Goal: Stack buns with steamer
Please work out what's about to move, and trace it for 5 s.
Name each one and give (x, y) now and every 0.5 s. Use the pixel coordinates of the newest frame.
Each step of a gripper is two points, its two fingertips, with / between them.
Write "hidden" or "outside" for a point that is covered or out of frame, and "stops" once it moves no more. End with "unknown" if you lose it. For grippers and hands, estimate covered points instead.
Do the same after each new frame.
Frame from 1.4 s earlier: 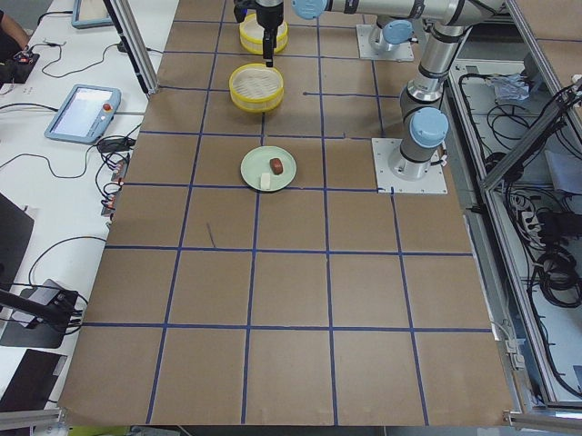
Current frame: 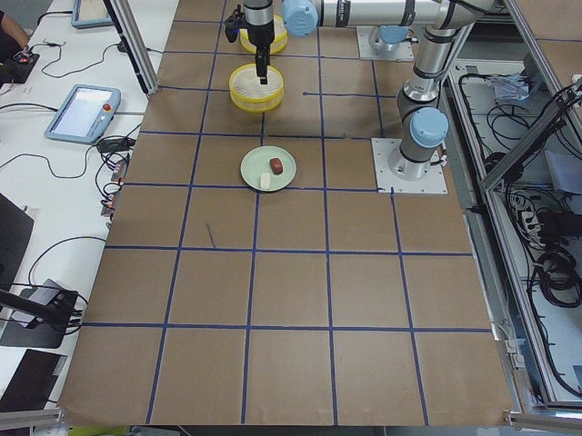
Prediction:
white bun: (265, 181) (265, 181) (265, 181) (266, 181) (263, 171) (253, 149) hidden hidden hidden hidden hidden
yellow steamer basket: (264, 34) (264, 34) (264, 34) (264, 34) (264, 34) (264, 34) (262, 29) (258, 22) (249, 20) (241, 27) (245, 47)
left gripper: (264, 84)/(263, 75) (261, 124)/(261, 115) (259, 165)/(259, 155) (260, 183)/(261, 174) (259, 172)/(260, 165) (249, 148)/(250, 143) (247, 112)/(248, 107) (247, 80)/(248, 74) (248, 103)/(249, 95) (250, 134)/(251, 126) (260, 149)/(260, 142)
right gripper: outside outside outside outside (264, 20)/(264, 14) (265, 21)/(265, 16) (262, 16)/(262, 12) (258, 9)/(258, 6) (251, 7)/(251, 3) (246, 14)/(246, 10) (251, 34)/(251, 29)

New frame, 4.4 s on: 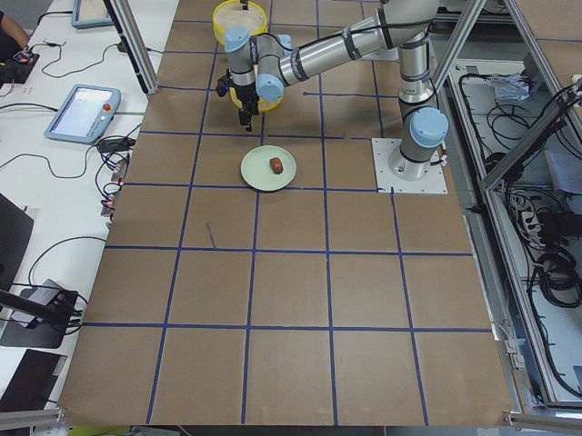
brown bun: (276, 165) (276, 165) (275, 165) (266, 151) (248, 124) (246, 87) (249, 69) (248, 74) stops
yellow steamer basket: (240, 22) (244, 42) (247, 62) (250, 73) stops
left gripper: (248, 130)/(249, 122) (257, 146)/(258, 138) (267, 162)/(267, 154) (262, 155)/(262, 148) (244, 128)/(246, 121) (242, 91)/(244, 85) (250, 65)/(251, 59) (259, 55)/(259, 49) (269, 50)/(269, 43) (271, 56)/(271, 49) (273, 62)/(273, 54)
right gripper: (245, 10)/(245, 5) (250, 29)/(250, 25) (255, 48)/(255, 44) (259, 58)/(259, 53) (261, 59)/(261, 53) outside outside outside outside outside outside

